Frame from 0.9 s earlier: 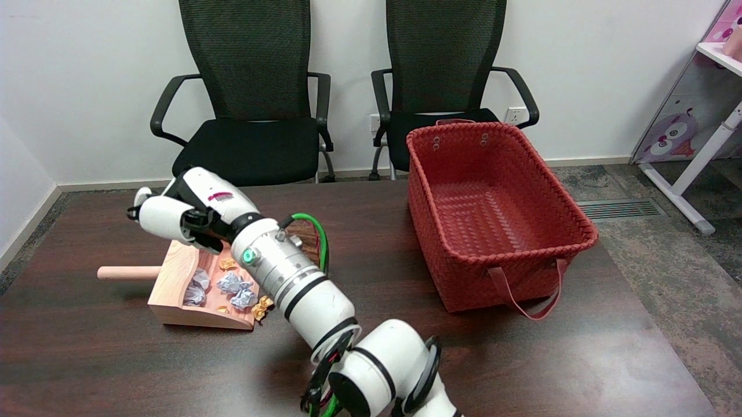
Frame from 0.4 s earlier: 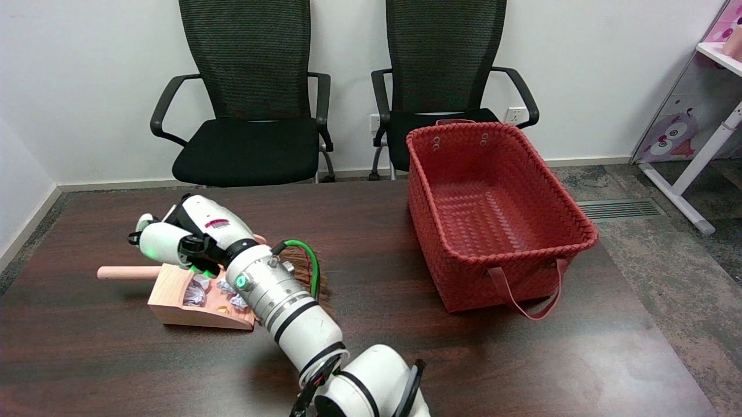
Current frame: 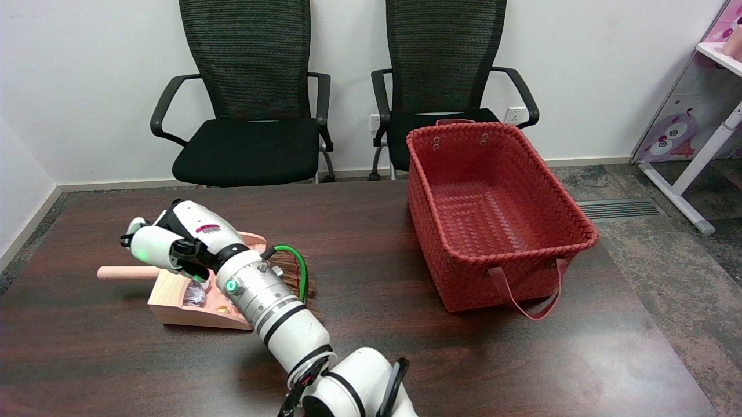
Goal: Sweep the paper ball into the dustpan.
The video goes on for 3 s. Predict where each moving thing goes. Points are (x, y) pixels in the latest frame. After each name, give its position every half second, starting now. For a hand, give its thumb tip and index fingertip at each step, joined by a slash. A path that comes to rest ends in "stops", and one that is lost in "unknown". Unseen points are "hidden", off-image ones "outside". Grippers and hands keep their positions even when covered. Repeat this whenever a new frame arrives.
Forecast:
brown straw hand broom: (243, 268) (227, 261) (223, 278) (214, 270) (198, 222) (206, 178) (248, 158)
white five-fingered robot hand: (175, 248)/(198, 279) (163, 239)/(184, 273) (183, 228)/(180, 252) (197, 205)/(178, 221) (202, 160)/(181, 173) (220, 119)/(197, 130) (269, 104)/(245, 115)

